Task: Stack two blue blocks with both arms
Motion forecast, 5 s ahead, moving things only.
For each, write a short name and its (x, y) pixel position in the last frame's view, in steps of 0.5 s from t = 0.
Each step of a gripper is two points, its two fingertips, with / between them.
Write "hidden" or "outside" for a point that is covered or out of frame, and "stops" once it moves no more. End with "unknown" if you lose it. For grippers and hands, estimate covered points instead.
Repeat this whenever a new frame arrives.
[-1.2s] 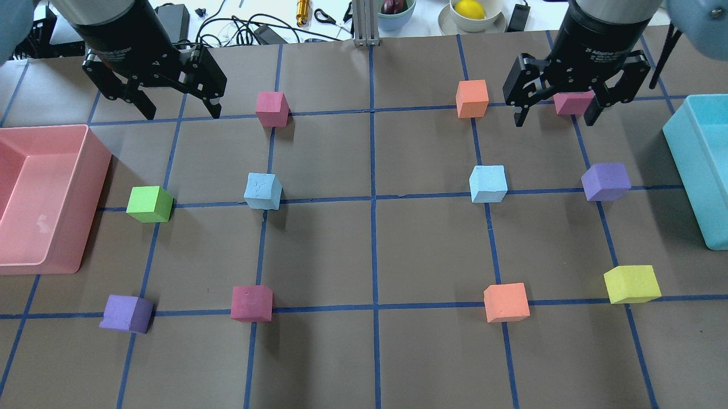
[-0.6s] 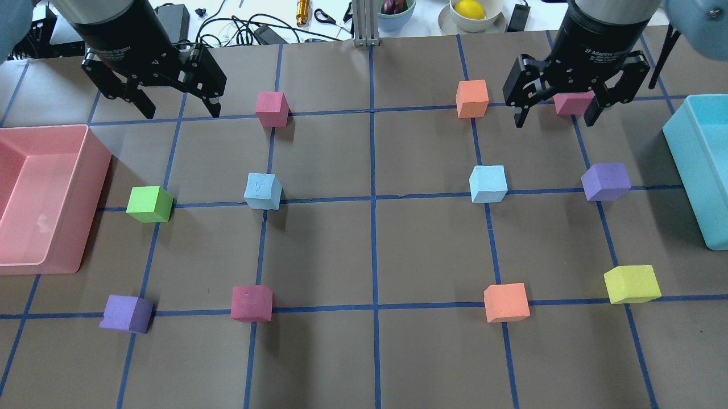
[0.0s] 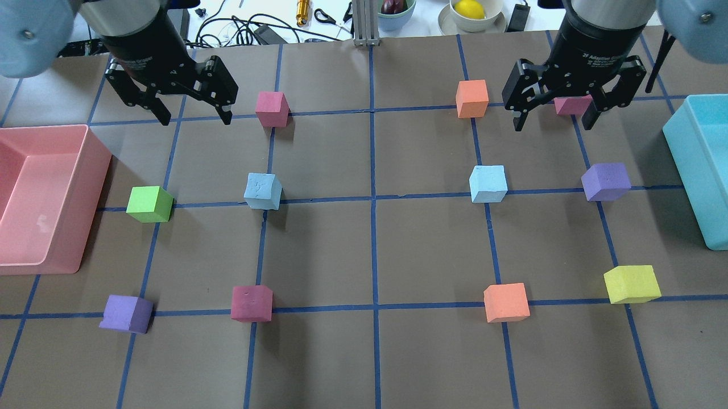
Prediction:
light blue block: (263, 191) (263, 191) (263, 191) (263, 191) (263, 191) (264, 191) (264, 189) (263, 186) (263, 177) (265, 169) (267, 165)
light blue block: (488, 184) (488, 184) (488, 184) (488, 184) (488, 184) (488, 182) (447, 177) (398, 186) (383, 201) (377, 211) (374, 218)
robot's left gripper: (173, 123)/(229, 122) (216, 154)/(261, 153) (236, 179)/(276, 179) (243, 191)/(281, 191) (247, 193)/(283, 193) (254, 194)/(278, 194) (255, 192)/(276, 192) (254, 188)/(275, 188) (253, 179)/(274, 180) (252, 170)/(274, 171) (257, 165)/(281, 166)
robot's right gripper: (518, 127)/(581, 126) (505, 135)/(561, 134) (486, 140)/(532, 139) (475, 161)/(517, 161) (472, 176)/(512, 176) (477, 182)/(504, 182) (442, 169)/(467, 171) (384, 185)/(410, 186) (370, 201)/(395, 201) (367, 215)/(392, 215) (362, 218)/(387, 219)

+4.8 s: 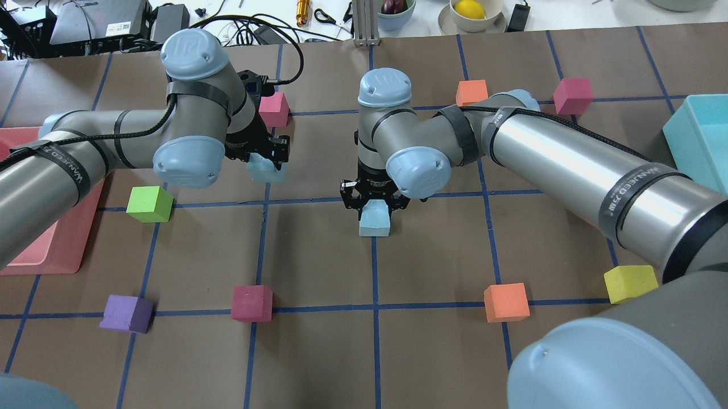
light blue block: (266, 165) (267, 165) (270, 167) (286, 171) (330, 185) (368, 201) (372, 208) stops
robot's left gripper: (256, 166)/(279, 167) (257, 165)/(281, 166) (259, 167)/(283, 169) (268, 171)/(292, 172) (317, 186)/(341, 185) (356, 203)/(381, 202) (361, 208)/(385, 207) (356, 211)/(390, 209) (344, 183)/(389, 180) (263, 137)/(312, 135) (201, 124)/(256, 126)
robot's right gripper: (364, 217)/(389, 217) (362, 219)/(388, 219) (358, 213)/(399, 214) (406, 165)/(451, 168) (470, 124)/(522, 129) (510, 103)/(572, 102) (515, 130)/(579, 128) (511, 119)/(572, 118) (514, 113)/(576, 114) stops

